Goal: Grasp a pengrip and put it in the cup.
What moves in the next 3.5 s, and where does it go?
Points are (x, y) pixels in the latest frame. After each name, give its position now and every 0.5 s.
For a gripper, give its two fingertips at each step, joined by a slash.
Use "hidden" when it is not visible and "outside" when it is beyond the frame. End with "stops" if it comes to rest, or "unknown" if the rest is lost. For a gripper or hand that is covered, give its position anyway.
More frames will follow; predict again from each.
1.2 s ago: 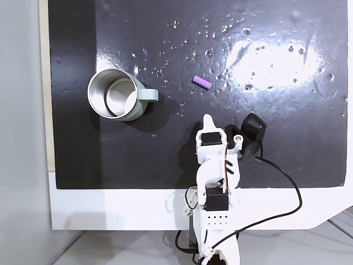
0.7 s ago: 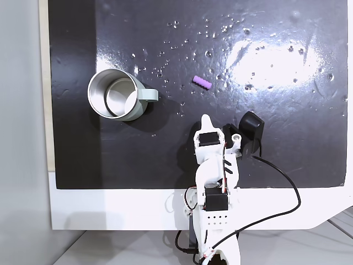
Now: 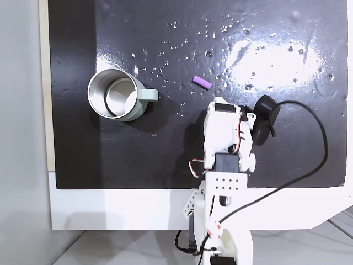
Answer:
purple pen grip: (202, 82) (202, 82) hidden hidden hidden (180, 90) (144, 90) (107, 96)
gripper: (219, 100)/(219, 100) (198, 94)/(203, 85) (197, 91)/(206, 74) (200, 93)/(208, 76) (202, 92)/(202, 91) (193, 91)/(193, 90) (146, 93)/(146, 92) (104, 98)/(103, 97)

